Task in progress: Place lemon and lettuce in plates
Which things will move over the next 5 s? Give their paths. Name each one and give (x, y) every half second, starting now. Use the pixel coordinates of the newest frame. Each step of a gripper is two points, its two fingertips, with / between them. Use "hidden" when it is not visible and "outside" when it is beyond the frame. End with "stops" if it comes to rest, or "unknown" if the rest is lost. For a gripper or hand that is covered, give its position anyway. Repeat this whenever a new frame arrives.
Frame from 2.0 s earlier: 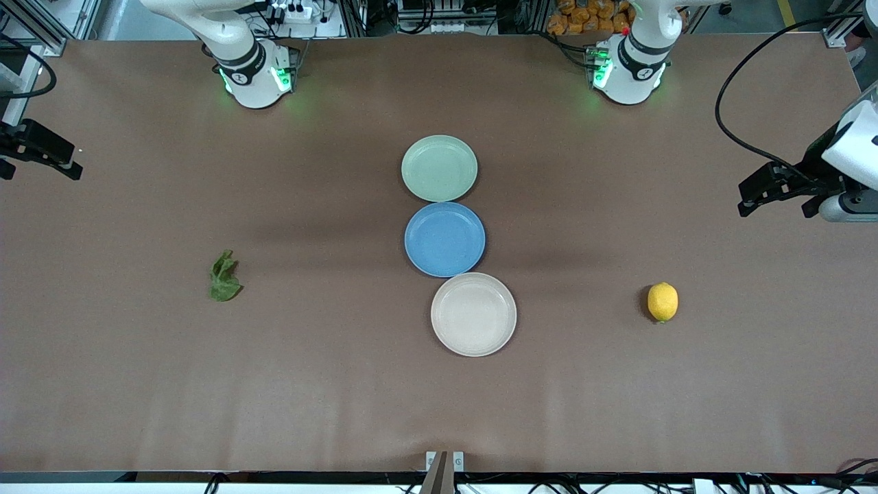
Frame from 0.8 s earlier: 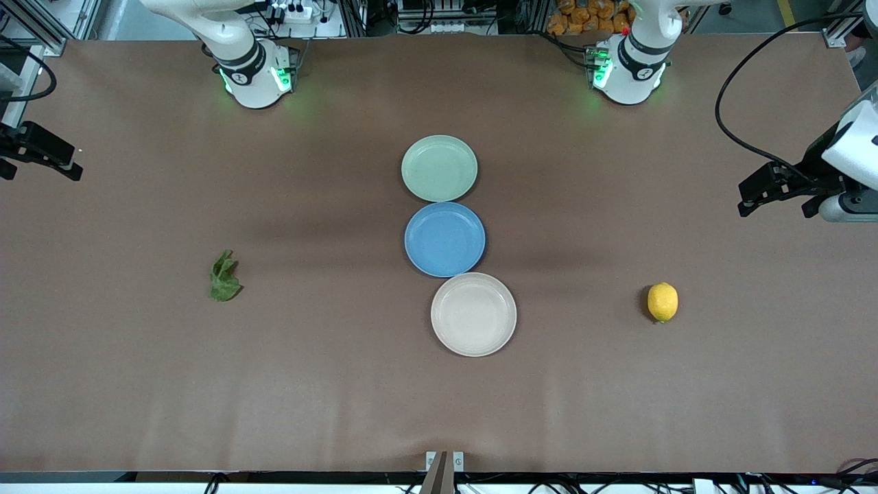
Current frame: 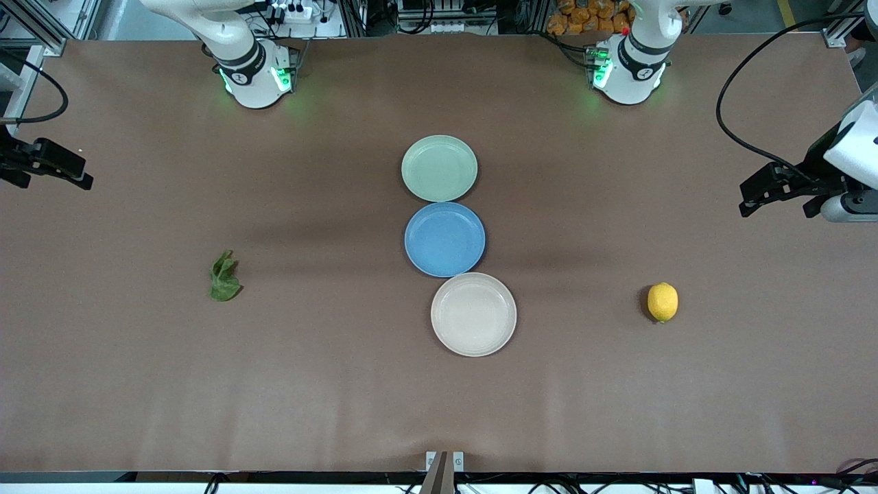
robot's left gripper: (744, 213)/(802, 213) (743, 214)/(801, 214) (734, 224)/(789, 224) (731, 247)/(784, 245) (720, 271)/(770, 270) (692, 288)/(737, 287) (668, 298)/(708, 296) (654, 308)/(691, 306) (645, 310)/(680, 309) (640, 307)/(675, 307) (639, 307)/(673, 307)
robot's right gripper: (32, 183)/(89, 185) (29, 200)/(85, 203) (38, 211)/(92, 214) (52, 228)/(102, 231) (89, 247)/(135, 249) (121, 264)/(163, 266) (160, 277)/(198, 278) (179, 276)/(215, 277) (188, 277)/(224, 277) (191, 276)/(227, 277) (198, 281)/(232, 282)

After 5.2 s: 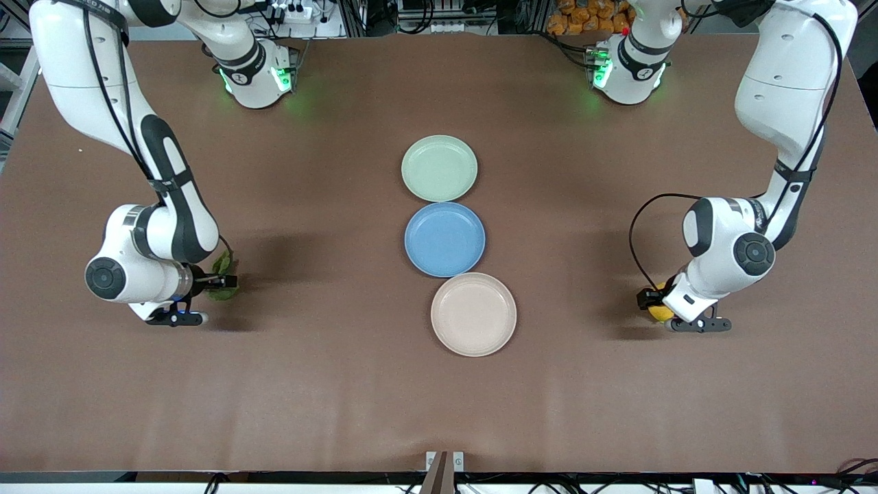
yellow lemon: (663, 302) (665, 304) (666, 306) (622, 305) (571, 304) (529, 306) (504, 315) (483, 323) (477, 330) (473, 327) (469, 324)
green lettuce leaf: (222, 277) (221, 278) (220, 278) (251, 267) (288, 254) (331, 235) (386, 203) (434, 176) (451, 166) stops
robot's left gripper: (641, 307)/(669, 306) (649, 311)/(672, 311) (651, 308)/(675, 308) (616, 313)/(641, 314) (558, 311)/(583, 312) (506, 311)/(531, 310) (480, 319)/(503, 319) (466, 329)/(488, 328) (459, 331)/(493, 328) (470, 331)/(506, 328) (528, 340)/(565, 334)
robot's right gripper: (202, 282)/(233, 282) (218, 282)/(221, 282) (217, 287)/(217, 287) (231, 284)/(232, 284) (279, 267)/(280, 267) (329, 244)/(330, 244) (389, 208)/(390, 208) (426, 185)/(427, 186) (444, 169)/(445, 169) (445, 160)/(450, 162) (426, 168)/(454, 182)

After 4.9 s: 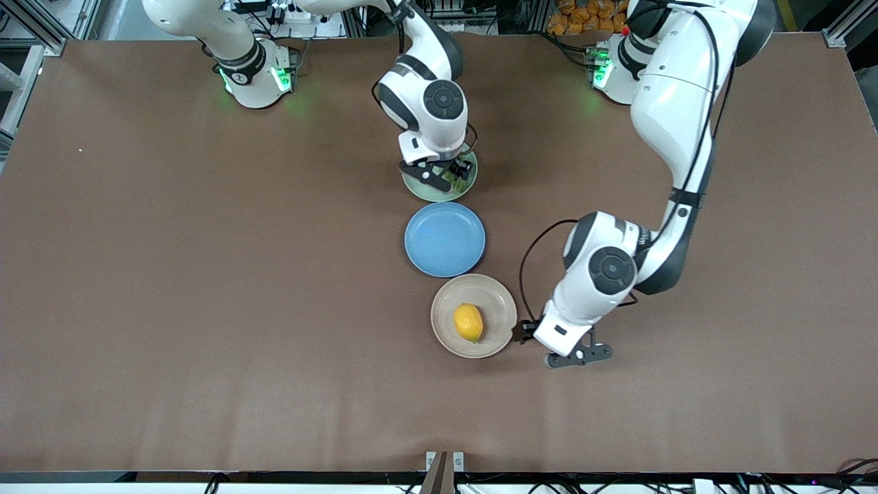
robot's left gripper: (522, 340)/(560, 334) (574, 344)/(613, 340) (631, 331)/(671, 328) (655, 310)/(697, 306) (687, 271)/(732, 266) (711, 235)/(761, 229) (728, 219)/(782, 215) (732, 210)/(789, 207) (732, 209)/(788, 207) (730, 211)/(786, 209) (726, 214)/(781, 212)
robot's right gripper: (429, 164)/(455, 177) (379, 220)/(411, 235) (288, 268)/(322, 281) (219, 278)/(253, 287) (176, 270)/(214, 277) (116, 240)/(163, 245) (32, 181)/(92, 186) (38, 178)/(94, 182) stops

